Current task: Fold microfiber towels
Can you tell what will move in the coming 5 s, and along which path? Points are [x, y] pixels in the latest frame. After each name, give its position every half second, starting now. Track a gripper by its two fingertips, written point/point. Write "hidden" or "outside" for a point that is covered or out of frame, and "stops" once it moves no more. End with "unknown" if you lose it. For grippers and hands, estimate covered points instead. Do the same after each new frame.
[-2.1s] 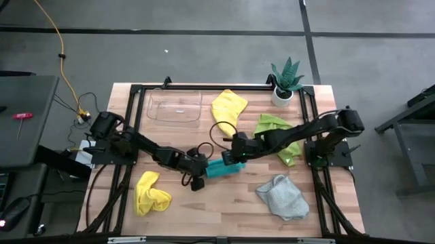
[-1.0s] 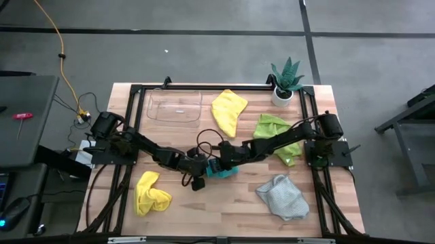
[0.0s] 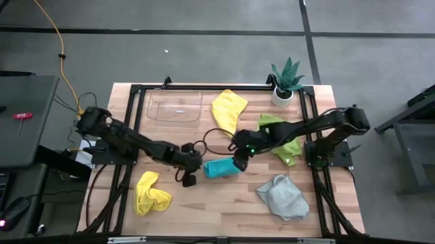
teal microfiber towel: [222, 167] [220, 167] [220, 167] [220, 167] [219, 167] [219, 167] [219, 167] [218, 166] [217, 162] [215, 160] [213, 157]
robot's left gripper: [199, 168]/[199, 168] [216, 167]/[216, 167] [212, 174]/[212, 174] [208, 173]/[208, 173] [189, 157]/[189, 157] [183, 151]/[183, 151] [183, 151]/[183, 151] [183, 151]/[183, 151] [184, 148]/[184, 149] [201, 143]/[199, 154] [217, 148]/[213, 159]
robot's right gripper: [233, 160]/[235, 155] [229, 166]/[229, 166] [229, 167]/[229, 167] [242, 155]/[242, 155] [259, 163]/[259, 163] [242, 167]/[245, 166] [228, 169]/[236, 169] [226, 167]/[232, 168] [227, 161]/[227, 161] [224, 161]/[224, 161] [224, 154]/[224, 154]

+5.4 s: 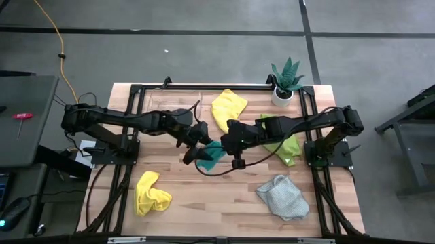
teal microfiber towel: [211, 155] [210, 151] [209, 150] [195, 127] [178, 95] [185, 102] [194, 98] [191, 98] [187, 106] stops
robot's left gripper: [216, 148]/[213, 159] [215, 147]/[213, 156] [212, 149]/[212, 149] [190, 125]/[190, 125] [178, 92]/[178, 92] [188, 101]/[188, 101] [194, 92]/[194, 92] [189, 93]/[189, 93] [187, 101]/[187, 101] [186, 104]/[186, 104] [191, 104]/[191, 104]
robot's right gripper: [221, 148]/[221, 148] [220, 145]/[220, 145] [220, 146]/[220, 146] [233, 133]/[236, 122] [238, 117]/[243, 107] stops

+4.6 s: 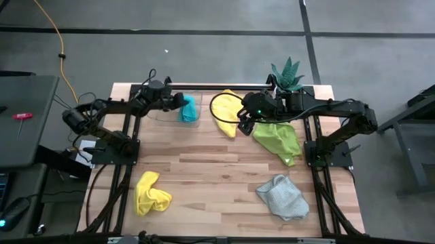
robot's left gripper: [188, 102]/[188, 102] [191, 105]/[191, 105] [191, 107]/[191, 107] [193, 107]/[194, 107] [192, 106]/[195, 107] [191, 97]/[195, 98] [194, 105]/[194, 105] [184, 112]/[184, 112] [193, 113]/[193, 113] [179, 109]/[179, 109] [177, 113]/[177, 113]

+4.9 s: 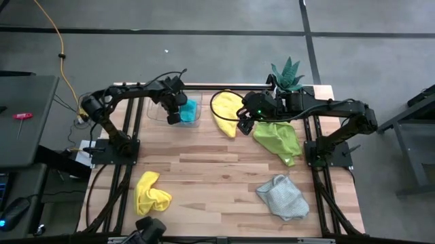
green microfiber towel: [278, 138] [278, 138] [278, 138] [278, 138] [278, 138] [274, 141] [261, 148] [261, 148] [261, 148] [260, 147] [247, 153]
robot's left gripper: [176, 112]/[176, 112] [185, 115]/[185, 115] [182, 104]/[182, 104] [189, 113]/[189, 113] [191, 120]/[191, 120] stops
robot's right gripper: [238, 116]/[245, 107] [238, 116]/[245, 107] [242, 118]/[248, 109] [263, 132]/[268, 122] [284, 138]/[294, 135] [263, 144]/[272, 145] [257, 163]/[265, 159] [276, 167]/[287, 165] [274, 169]/[282, 169] [278, 151]/[279, 151] [231, 163]/[231, 163]

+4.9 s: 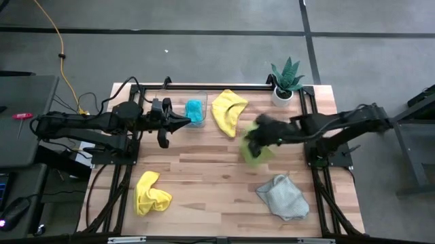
green microfiber towel: [257, 144] [228, 170] [229, 171] [229, 170] [228, 167] [227, 166] [227, 166] [228, 165] [228, 165] [229, 165] [230, 161]
robot's left gripper: [191, 120]/[191, 120] [198, 133]/[198, 134] [211, 161]/[210, 167] [215, 162]/[212, 169] [215, 162]/[213, 169] [219, 164]/[217, 172] [219, 161]/[218, 169] [221, 164]/[221, 172] [221, 165]/[221, 173] [222, 164]/[223, 172] [217, 159]/[218, 167]
robot's right gripper: [242, 140]/[242, 140] [252, 186]/[252, 186] [252, 185]/[252, 185] [251, 184]/[251, 184] [245, 171]/[245, 171] [242, 166]/[242, 166] [239, 161]/[239, 161] [237, 158]/[237, 158] [237, 157]/[237, 157] [234, 155]/[234, 155] [238, 148]/[238, 148]

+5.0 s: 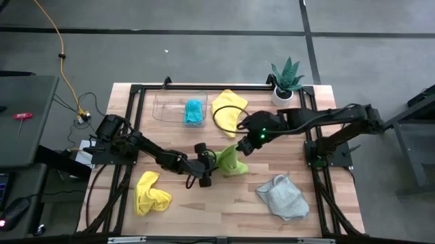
green microfiber towel: [230, 161] [232, 158] [233, 158] [233, 157] [233, 157] [233, 155] [234, 153] [230, 147] [219, 134] [217, 142] [219, 163]
robot's left gripper: [217, 159]/[218, 167] [217, 156]/[219, 163] [216, 141]/[221, 147] [220, 147]/[223, 153] [222, 145]/[226, 151] [223, 145]/[224, 146] [218, 148]/[218, 148] [199, 156]/[199, 156] [191, 133]/[191, 133] [179, 149]/[179, 149] [178, 195]/[178, 195]
robot's right gripper: [238, 148]/[238, 148] [239, 145]/[239, 145] [239, 144]/[239, 144] [239, 144]/[239, 144] [239, 144]/[239, 144] [239, 145]/[239, 145] [250, 145]/[250, 145] [252, 126]/[252, 126] [247, 112]/[247, 112] [249, 143]/[249, 143] [248, 186]/[248, 186]

